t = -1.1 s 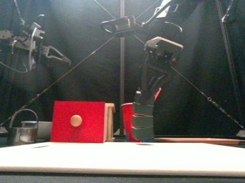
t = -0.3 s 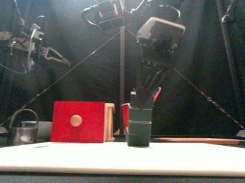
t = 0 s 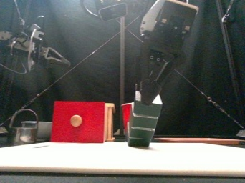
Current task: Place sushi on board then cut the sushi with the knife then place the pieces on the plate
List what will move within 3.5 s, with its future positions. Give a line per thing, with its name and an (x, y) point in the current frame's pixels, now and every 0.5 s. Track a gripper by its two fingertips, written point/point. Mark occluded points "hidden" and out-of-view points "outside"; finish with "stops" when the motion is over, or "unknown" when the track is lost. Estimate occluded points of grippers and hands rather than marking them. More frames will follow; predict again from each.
green toy sushi roll: (144, 120) (150, 136) stops
robot's left gripper: (63, 60)/(63, 60) (62, 61)/(62, 61) (62, 60)/(62, 60) (63, 59)/(63, 59) (63, 60)/(63, 60) (61, 64)/(61, 64) stops
robot's right gripper: (144, 85)/(139, 86) (139, 83)/(136, 86) (151, 61)/(153, 70) (168, 70)/(178, 79) (161, 74)/(170, 84) (148, 82)/(159, 92) (147, 88)/(159, 97) (147, 89)/(159, 97)

